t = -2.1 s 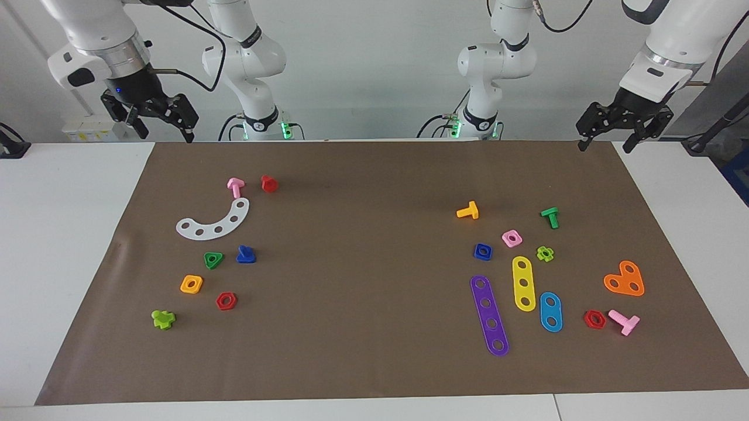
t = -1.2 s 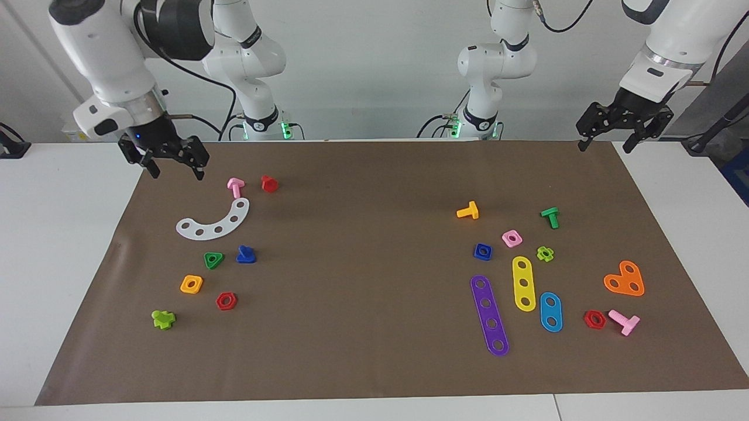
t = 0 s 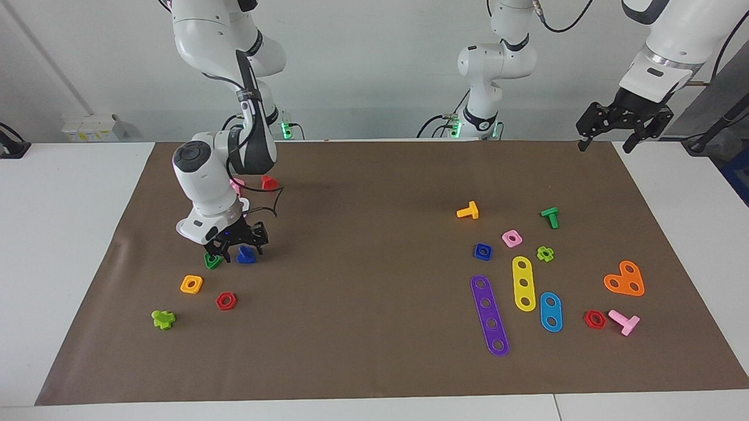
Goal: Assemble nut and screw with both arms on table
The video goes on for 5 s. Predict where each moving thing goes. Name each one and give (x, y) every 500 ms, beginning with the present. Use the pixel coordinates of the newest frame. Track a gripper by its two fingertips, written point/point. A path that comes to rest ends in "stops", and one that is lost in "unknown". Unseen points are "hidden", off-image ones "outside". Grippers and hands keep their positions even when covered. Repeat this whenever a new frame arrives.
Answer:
blue triangular-head screw: (246, 255) (246, 255) (246, 255) (240, 250) (288, 238) (356, 231) (376, 238) (381, 240) (387, 242) stops
robot's left gripper: (585, 148)/(627, 149) (585, 148)/(627, 149) (585, 148)/(627, 149) (585, 148)/(627, 149) (585, 148)/(627, 149) (585, 148)/(627, 149) (584, 148)/(627, 149) (582, 148)/(624, 149) (582, 158)/(624, 159) (551, 191)/(591, 193) (519, 222)/(556, 226)
robot's right gripper: (229, 259)/(259, 252) (238, 259)/(254, 255) (241, 257)/(248, 256) (236, 253)/(243, 251) (285, 236)/(293, 235) (359, 231)/(366, 230) (377, 241)/(384, 240) (383, 242)/(392, 242) (351, 238)/(383, 238) (247, 228)/(284, 231) (183, 189)/(220, 193)

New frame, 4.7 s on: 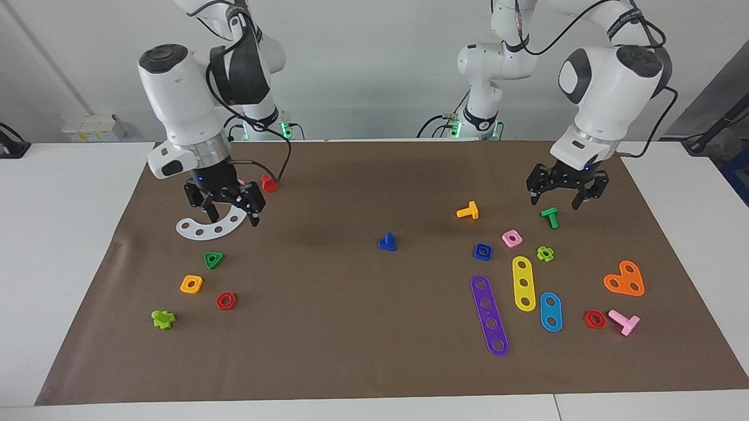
blue square nut: (482, 251) (482, 251) (482, 251) (482, 251) (482, 251) (482, 251) (482, 251) (483, 252) (461, 248) (420, 242) (396, 237)
robot's left gripper: (537, 202)/(575, 206) (512, 227)/(548, 232) (489, 235)/(524, 241) (476, 245)/(509, 252) (469, 246)/(500, 254) (470, 248)/(499, 255) (471, 248)/(498, 255) (476, 251)/(491, 255) (463, 248)/(479, 252) (410, 242)/(426, 246) (387, 236)/(403, 239)
robot's right gripper: (218, 220)/(255, 224) (166, 173)/(203, 177) (140, 151)/(179, 154) (133, 148)/(175, 152) (130, 141)/(174, 144) (129, 141)/(172, 145) (137, 142)/(180, 145) stops

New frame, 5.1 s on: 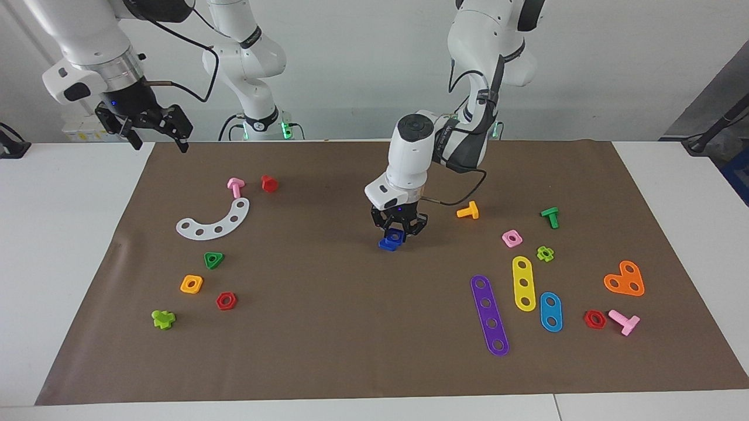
robot's left gripper: (387, 236)/(403, 240) (383, 236)/(398, 239) (381, 234)/(396, 238) (382, 232)/(397, 236) (381, 233)/(396, 236) (376, 227)/(407, 233) (412, 219)/(446, 221) (480, 201)/(516, 202) (543, 178)/(582, 181) (581, 157)/(624, 158) (586, 153)/(630, 155)

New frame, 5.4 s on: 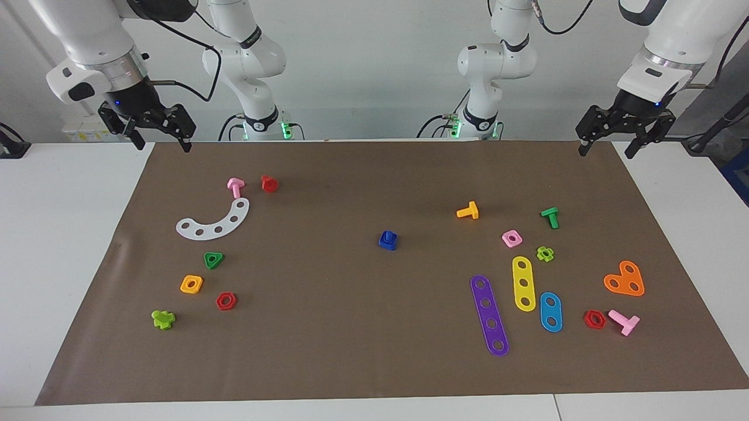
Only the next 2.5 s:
robot's left gripper: (585, 152)/(629, 154) (580, 150)/(623, 152) (575, 146)/(618, 148) stops

